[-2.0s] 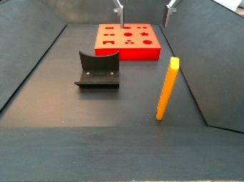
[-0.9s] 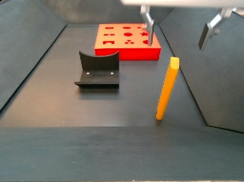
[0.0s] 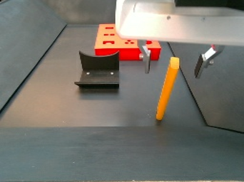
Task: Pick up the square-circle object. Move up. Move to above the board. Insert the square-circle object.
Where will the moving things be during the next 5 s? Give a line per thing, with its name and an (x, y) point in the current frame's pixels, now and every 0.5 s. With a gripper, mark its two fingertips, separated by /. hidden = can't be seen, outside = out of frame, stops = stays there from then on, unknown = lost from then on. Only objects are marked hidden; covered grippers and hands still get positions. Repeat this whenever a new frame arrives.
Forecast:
orange square-circle peg: (168, 89) (168, 89) (168, 90) (170, 83) (173, 73) (177, 63) (185, 50) (176, 37) (164, 24) (152, 11) (144, 5)
gripper: (150, 71)/(193, 75) (150, 77)/(192, 81) (159, 80)/(178, 82) (158, 80)/(177, 83) (163, 68)/(184, 70) (166, 52)/(190, 55) (174, 25)/(206, 28) outside outside outside outside

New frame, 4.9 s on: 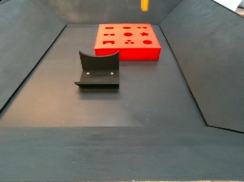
orange square-circle peg: (144, 5) hidden hidden hidden (138, 3) (139, 7) (140, 10) (141, 12) (142, 13) stops
gripper: outside outside outside outside outside outside outside outside outside stops

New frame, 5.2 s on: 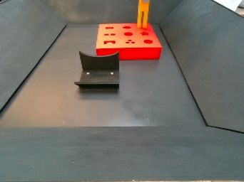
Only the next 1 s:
gripper: outside/(145, 2) (144, 5)/(145, 8) (143, 10)/(145, 13)

